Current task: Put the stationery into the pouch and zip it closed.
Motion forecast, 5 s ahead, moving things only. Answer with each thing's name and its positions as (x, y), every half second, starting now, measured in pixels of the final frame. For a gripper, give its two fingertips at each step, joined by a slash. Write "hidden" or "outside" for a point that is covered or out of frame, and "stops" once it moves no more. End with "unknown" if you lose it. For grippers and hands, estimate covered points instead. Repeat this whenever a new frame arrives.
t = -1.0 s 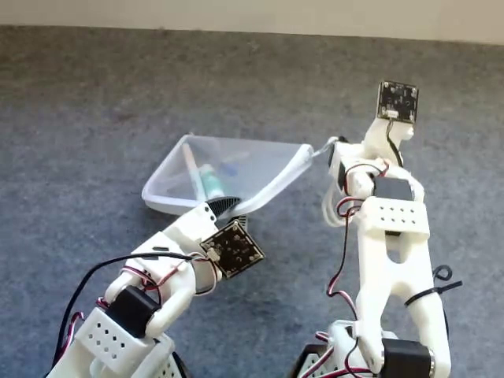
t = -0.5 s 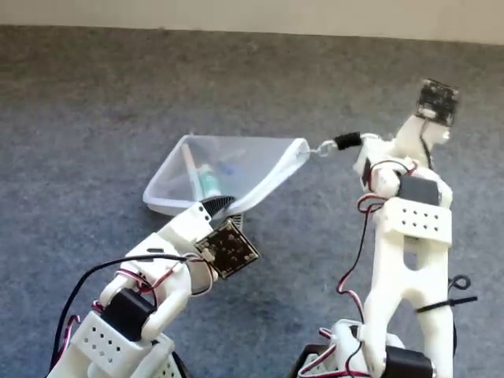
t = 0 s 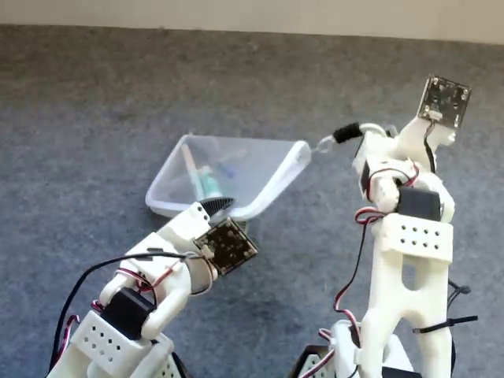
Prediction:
translucent zipper pouch: (226, 176) (227, 177) (221, 178) (227, 218) stops
left gripper: (235, 200)/(245, 217) (224, 197)/(251, 225) (191, 196)/(235, 220) (157, 209)/(198, 224) (131, 213)/(169, 213) (119, 221)/(150, 223) (119, 228)/(143, 232) (126, 232)/(146, 235) (131, 235)/(147, 238) (134, 239)/(147, 241) (135, 241)/(147, 243)
right gripper: (383, 142)/(390, 144) (382, 150)/(388, 152) (366, 158)/(374, 158) (353, 232)/(360, 233) (340, 250)/(347, 250) (339, 246)/(346, 246) (330, 246)/(340, 248) (334, 267)/(347, 268) (334, 275)/(347, 275) stops

